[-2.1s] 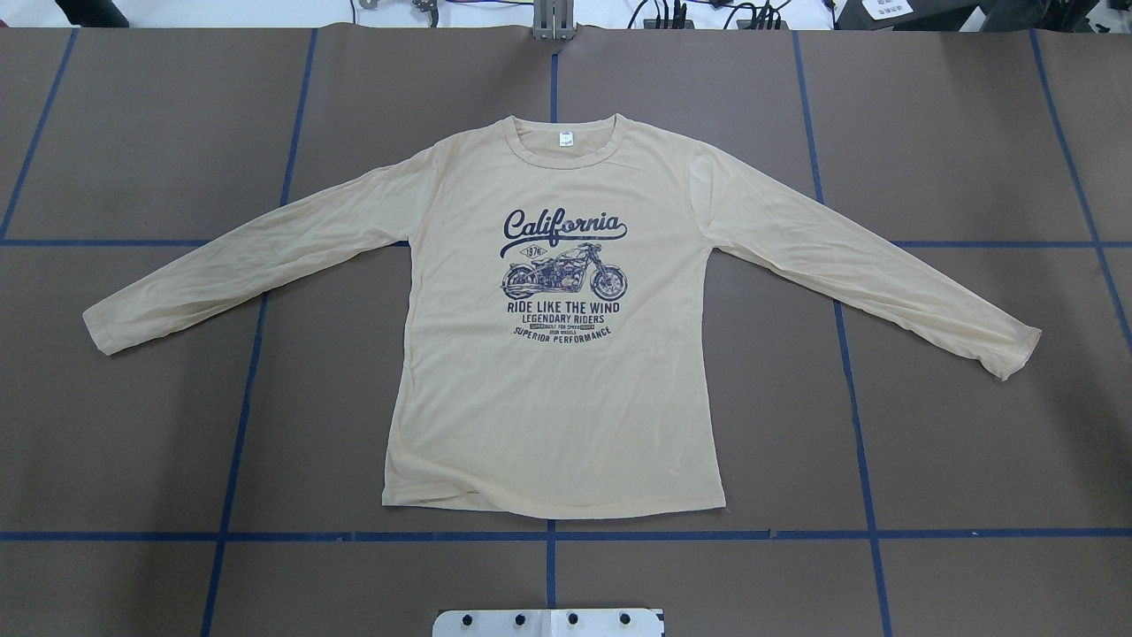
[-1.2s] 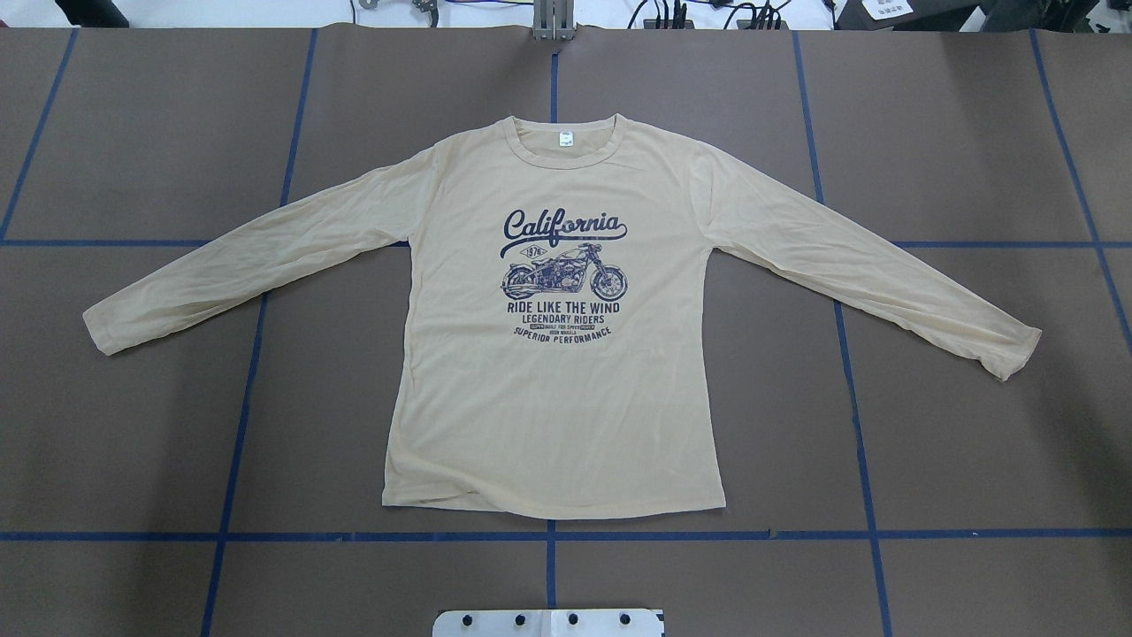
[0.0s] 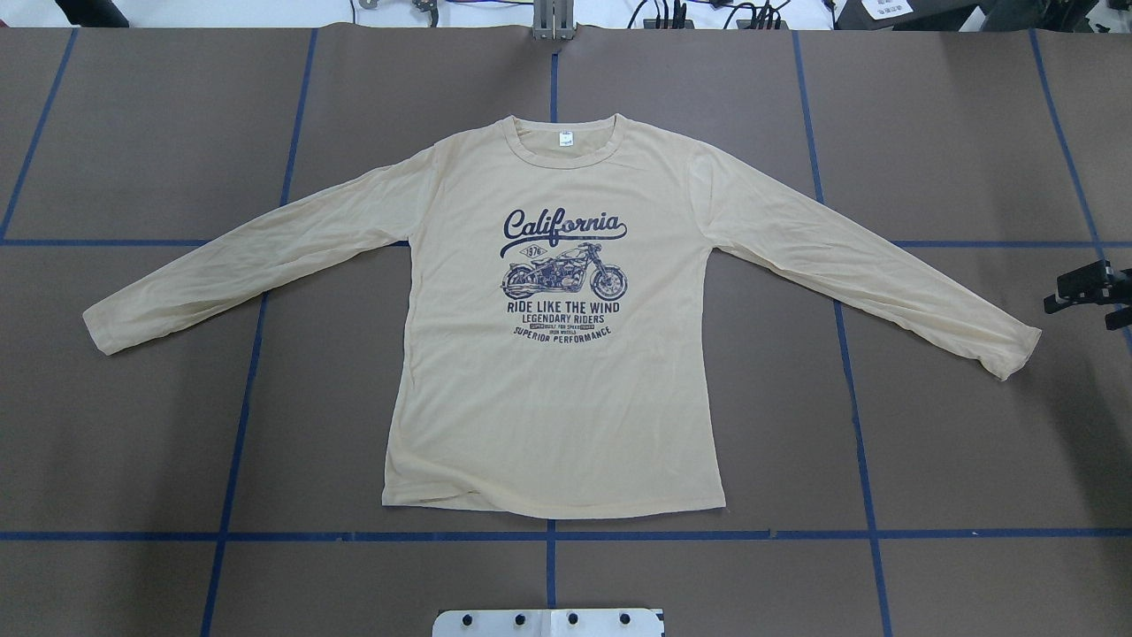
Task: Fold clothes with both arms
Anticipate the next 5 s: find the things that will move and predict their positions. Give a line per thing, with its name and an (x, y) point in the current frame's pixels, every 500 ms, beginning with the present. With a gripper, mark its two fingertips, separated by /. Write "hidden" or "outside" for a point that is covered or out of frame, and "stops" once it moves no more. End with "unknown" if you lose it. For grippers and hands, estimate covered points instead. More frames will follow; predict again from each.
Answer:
cream long-sleeve shirt: (557, 304) (557, 304) (557, 304) (557, 304) (557, 304) (554, 304) (543, 304) (534, 306) (529, 309) stops
robot's right gripper: (1049, 308)/(1107, 322) (1026, 326)/(1082, 344) (1019, 328)/(1070, 344) (1030, 336)/(1048, 341) (1027, 332)/(1028, 332) (961, 290)/(961, 290) (766, 229)/(766, 229) (597, 183)/(597, 184) (479, 152)/(480, 152) (418, 141)/(418, 141) (395, 162)/(396, 162)

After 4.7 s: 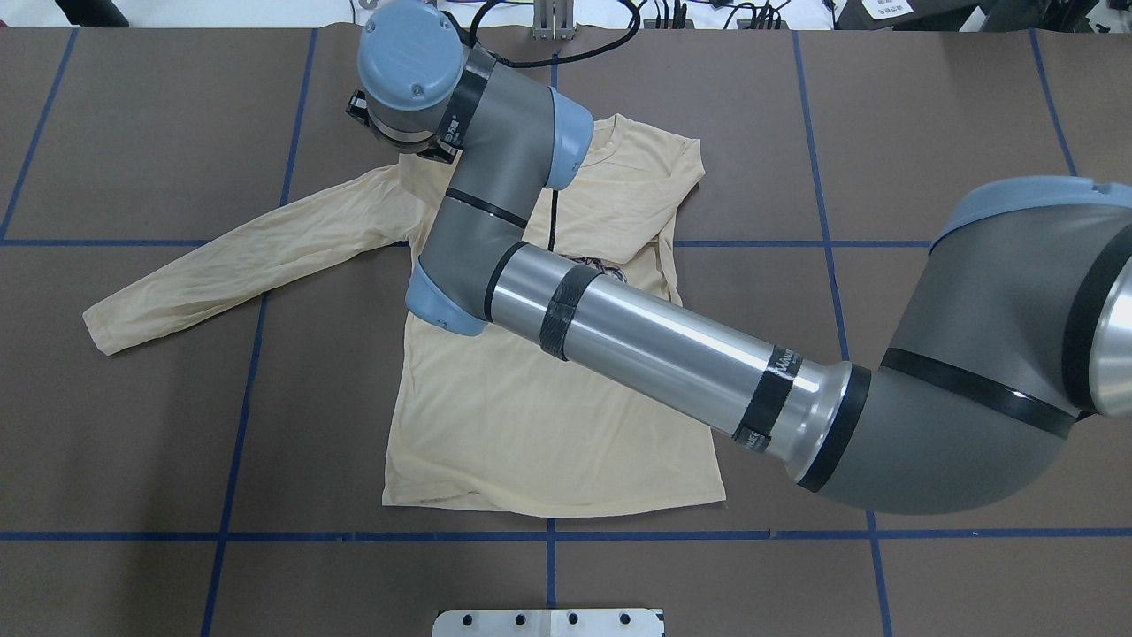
cream long-sleeve shirt: (522, 313) (522, 313) (522, 313) (522, 315) (522, 315) (522, 315) (522, 315) (522, 315) (523, 315) (532, 316) (544, 319)
robot's left gripper: outside outside outside outside (35, 289)/(82, 294) (72, 308)/(103, 311) (80, 313)/(103, 316) (91, 316)/(93, 316) (126, 290)/(126, 290) (296, 192)/(296, 192) (516, 102)/(517, 101)
robot's right gripper: (404, 147)/(405, 147) (382, 161)/(398, 168) (332, 122)/(388, 158) (434, 135)/(493, 179) (558, 156)/(615, 197) (585, 165)/(643, 204) (586, 165)/(644, 204) (585, 165)/(643, 204) (621, 161)/(679, 202) (756, 159)/(814, 196) (870, 191)/(931, 217)

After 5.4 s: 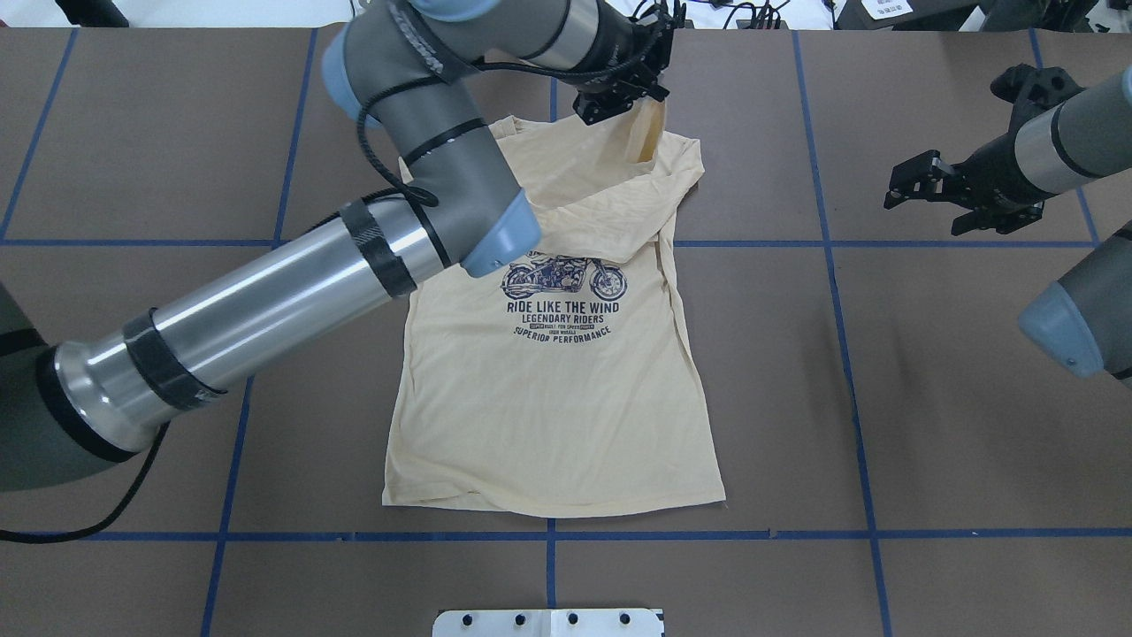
robot's left gripper: (663, 94)/(664, 94) (689, 99)/(691, 96) (678, 105)/(717, 58) (620, 139)/(675, 81) (482, 159)/(540, 117) (434, 156)/(491, 121) (432, 159)/(490, 123) (432, 159)/(490, 124) (428, 161)/(485, 126) (371, 215)/(426, 183) (356, 379)/(412, 348)
robot's right gripper: (890, 203)/(952, 227) (899, 211)/(961, 235) (908, 223)/(969, 247) (809, 268)/(863, 307) (706, 387)/(749, 439) (683, 457)/(719, 509) (701, 466)/(738, 517) (707, 472)/(739, 515) (717, 495)/(720, 500) (741, 515)/(742, 516) (743, 522)/(744, 522)

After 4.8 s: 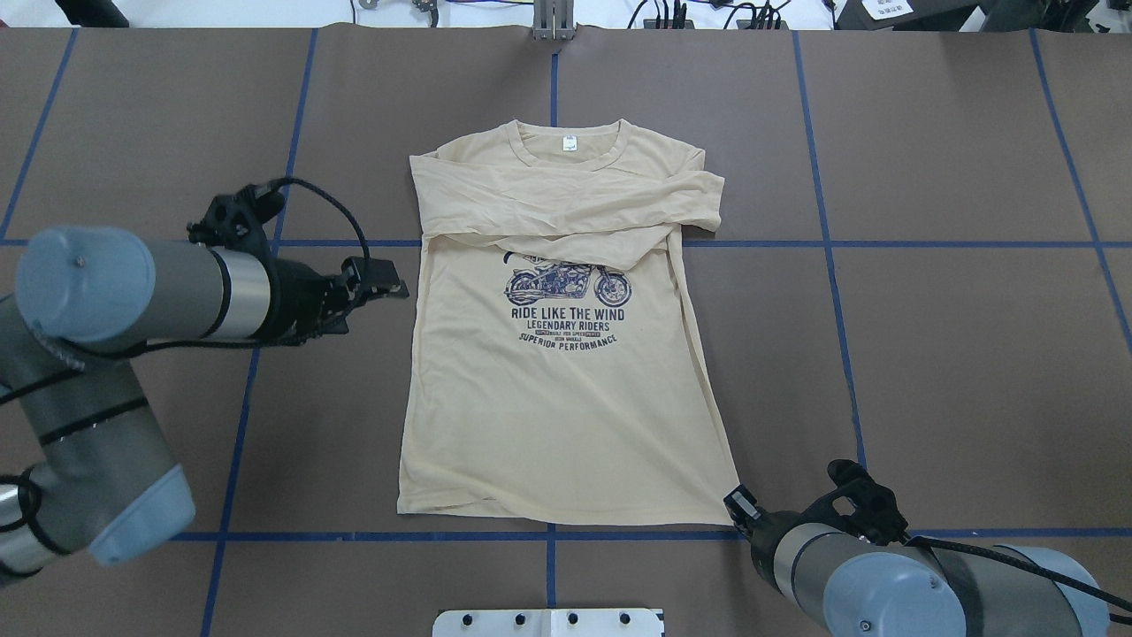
cream long-sleeve shirt: (562, 331) (562, 331) (562, 331) (562, 331) (562, 331) (562, 331) (562, 331) (562, 331) (562, 338) (566, 334) (568, 295)
robot's left gripper: (351, 327)/(407, 296) (377, 457)/(431, 429) (390, 499)/(438, 475) (396, 499)/(431, 482) (399, 498)/(427, 484) (395, 500)/(425, 486) (397, 507)/(427, 493) (408, 503)/(411, 502) (403, 514)/(404, 514) (405, 511)/(406, 511) (421, 316)/(422, 316)
robot's right gripper: (743, 521)/(744, 521) (743, 522)/(743, 522) (742, 522)/(742, 522) (741, 522)/(741, 523) (740, 523)/(740, 523) (739, 523)/(739, 523) (741, 523)/(741, 523) (740, 523)/(740, 523) (741, 526)/(742, 526) (758, 514)/(758, 514) (749, 373)/(749, 374)

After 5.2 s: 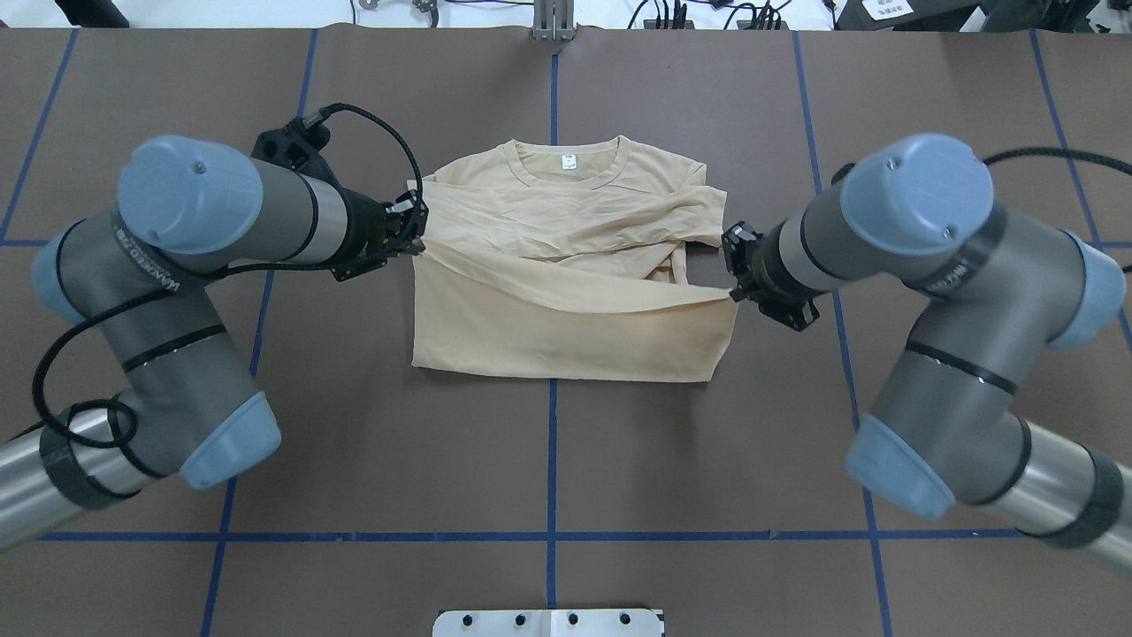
cream long-sleeve shirt: (568, 264) (568, 247) (566, 242) stops
robot's left gripper: (418, 248)/(419, 247) (411, 187)/(412, 186) (422, 174)/(422, 173) (418, 170)/(419, 169) (414, 172)/(415, 171) (407, 177)/(418, 167) (399, 154)/(414, 139) (388, 141)/(408, 123) (376, 146)/(397, 128) (373, 147)/(394, 129) (368, 150)/(389, 132)
robot's right gripper: (739, 297)/(739, 297) (744, 196)/(744, 196) (720, 161)/(720, 161) (711, 154)/(711, 155) (708, 154)/(708, 154) (698, 146)/(707, 154) (694, 137)/(720, 162) (719, 207)/(744, 245) (706, 263)/(728, 312) (700, 289)/(723, 336) (695, 295)/(718, 340)

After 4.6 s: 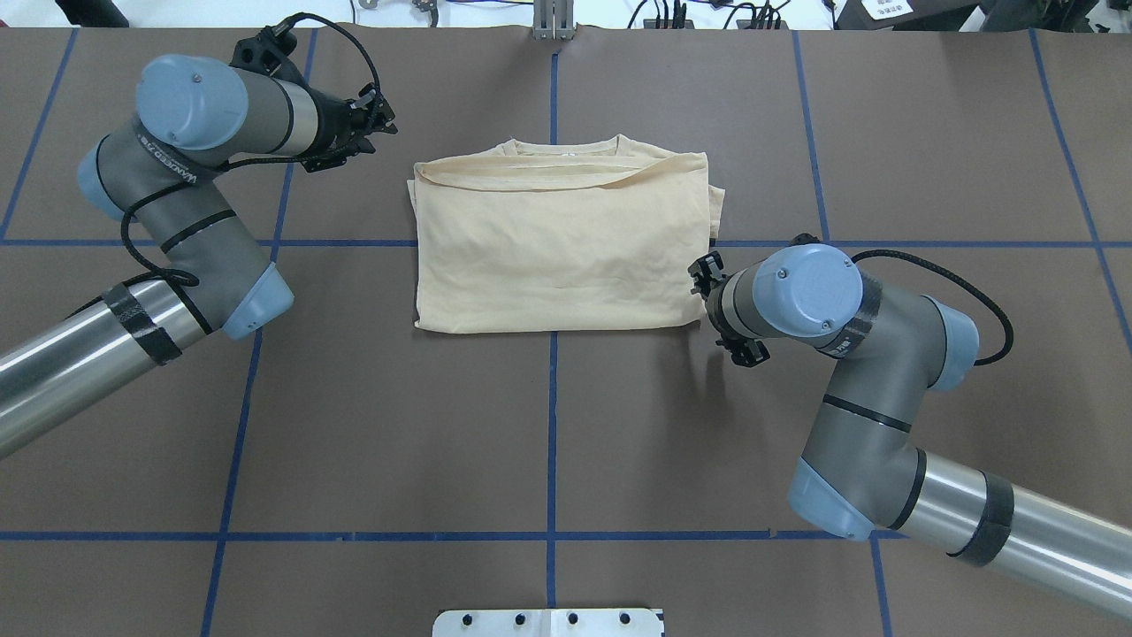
cream long-sleeve shirt: (562, 239) (562, 239) (562, 239) (562, 239) (577, 255) (600, 293) (624, 341) (648, 389) (653, 398) stops
robot's left gripper: (373, 147)/(394, 129) (367, 150)/(388, 132) (362, 151)/(383, 133) (358, 153)/(379, 135) (360, 152)/(381, 134) (371, 147)/(392, 129) (384, 152)/(405, 134) (407, 202)/(429, 182) (451, 333)/(476, 313) (461, 394)/(487, 374) (453, 407)/(480, 386)
robot's right gripper: (699, 291)/(723, 337) (695, 295)/(718, 339) (693, 298)/(713, 336) (699, 315)/(699, 315) (705, 320)/(706, 321) (726, 431)/(726, 431) (750, 576)/(753, 579) (735, 524)/(772, 568) (733, 329)/(783, 392) (745, 258)/(794, 318) (744, 255)/(792, 314)

